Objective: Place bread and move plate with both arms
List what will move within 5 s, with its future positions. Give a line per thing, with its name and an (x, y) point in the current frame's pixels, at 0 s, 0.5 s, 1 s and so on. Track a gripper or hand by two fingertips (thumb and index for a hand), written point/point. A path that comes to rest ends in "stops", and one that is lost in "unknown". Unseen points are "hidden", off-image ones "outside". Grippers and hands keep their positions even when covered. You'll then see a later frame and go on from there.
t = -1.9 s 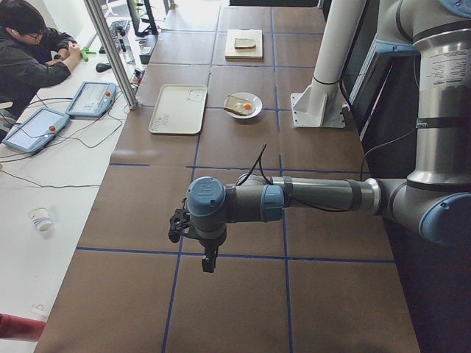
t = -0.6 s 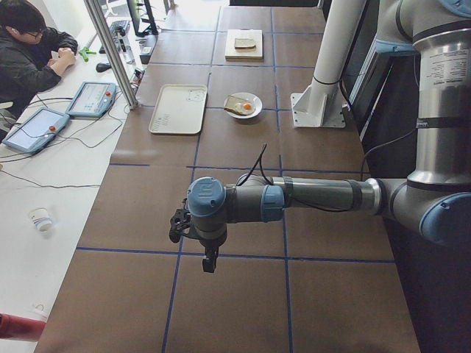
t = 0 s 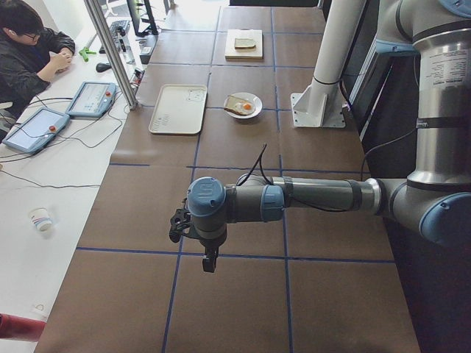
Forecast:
robot's right gripper: (235, 4)/outside (232, 3)/outside (233, 11)/(234, 7) (238, 30)/(240, 25) (242, 39)/(244, 35) (243, 41)/(245, 37) (244, 41)/(244, 39) (244, 42)/(244, 40) (244, 42)/(244, 41) (244, 41)/(244, 41) (242, 38)/(242, 37)

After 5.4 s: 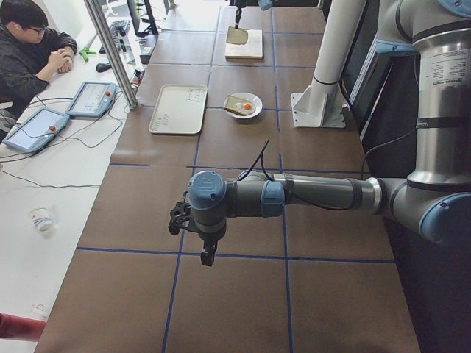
plain bread slice: (237, 36) (223, 38) (224, 54) (234, 78) (243, 100) stops
robot's left gripper: (211, 260)/(218, 233) (211, 260)/(218, 233) (212, 261)/(218, 233) (212, 262)/(219, 235) (212, 263)/(219, 235) (213, 263)/(219, 235) (212, 262)/(218, 234) (207, 238)/(215, 212) (210, 191)/(215, 168) (215, 173)/(215, 151) (216, 165)/(215, 144)
robot's right gripper: (236, 28)/(236, 28) (222, 30)/(222, 30) (220, 55)/(220, 55) (234, 81)/(234, 81) (245, 93)/(245, 93) (245, 96)/(245, 96) (242, 95)/(243, 94) (231, 83)/(234, 80) (223, 62)/(225, 55) (223, 47)/(222, 38) (227, 27)/(223, 18)

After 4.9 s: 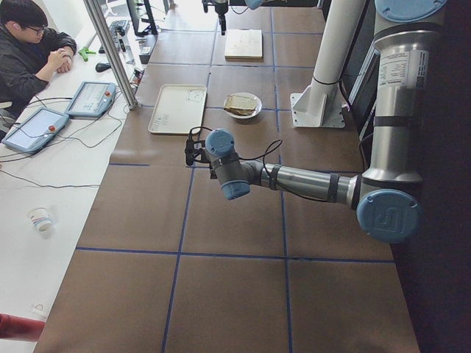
plain bread slice: (241, 103) (241, 103) (241, 103) (241, 103) (241, 103) (241, 103) (241, 103) (241, 102) (240, 101) (236, 96) (231, 91)
white plate with bread and egg: (243, 105) (243, 105) (243, 105) (243, 105) (243, 105) (243, 105) (243, 105) (243, 105) (242, 104) (238, 99) (234, 93)
human hand on the left: (61, 50)/(69, 54) (61, 50)/(69, 54) (62, 51)/(70, 54) (62, 50)/(70, 54) (61, 48)/(69, 54) (60, 46)/(68, 54) (61, 50)/(69, 56) (62, 53)/(69, 59) (65, 55)/(71, 61) (71, 54)/(78, 59) (78, 53)/(85, 57)
robot's left gripper: (214, 170)/(214, 149) (224, 147)/(220, 128) (235, 126)/(230, 110) (242, 121)/(239, 113) (245, 122)/(243, 114) (249, 123)/(246, 115) (249, 121)/(247, 114) (252, 119)/(250, 113) (252, 116)/(251, 114) (250, 109)/(249, 108) (245, 100)/(245, 99)
robot's right gripper: (225, 34)/(223, 24) (231, 15)/(228, 7) (226, 10)/(224, 4) (231, 10)/(229, 4) (236, 7)/(235, 2) (238, 7)/(236, 2) stops

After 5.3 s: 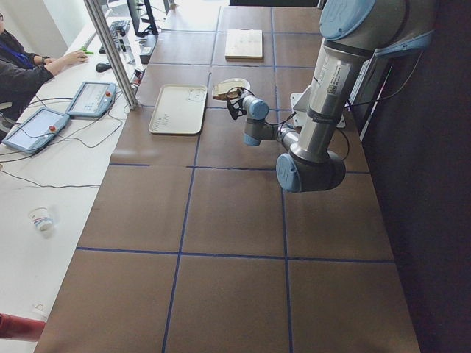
plain bread slice: (229, 88) (210, 92) (191, 97) (176, 101) (174, 104) (174, 104) hidden hidden hidden (174, 104) (174, 104)
white plate with bread and egg: (232, 90) (213, 95) (194, 101) (178, 105) (175, 108) stops
robot's left gripper: (236, 95)/(235, 94) (208, 98)/(207, 98) (195, 103)/(194, 102) (190, 108)/(190, 107) (189, 121)/(181, 108) (181, 134)/(174, 116) (182, 149)/(181, 130) (176, 174)/(181, 155) (189, 236)/(197, 212) (210, 263)/(218, 236) (211, 267)/(217, 239)

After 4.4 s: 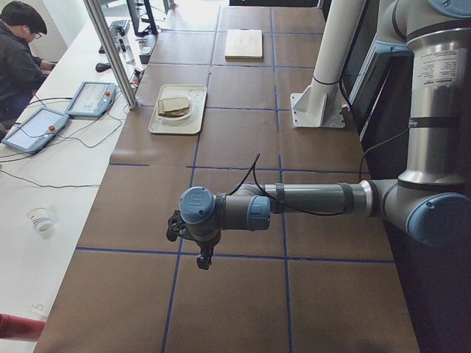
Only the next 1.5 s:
robot's left gripper: (210, 262)/(217, 236) (211, 267)/(217, 239) (211, 269)/(216, 241) (211, 273)/(216, 245)

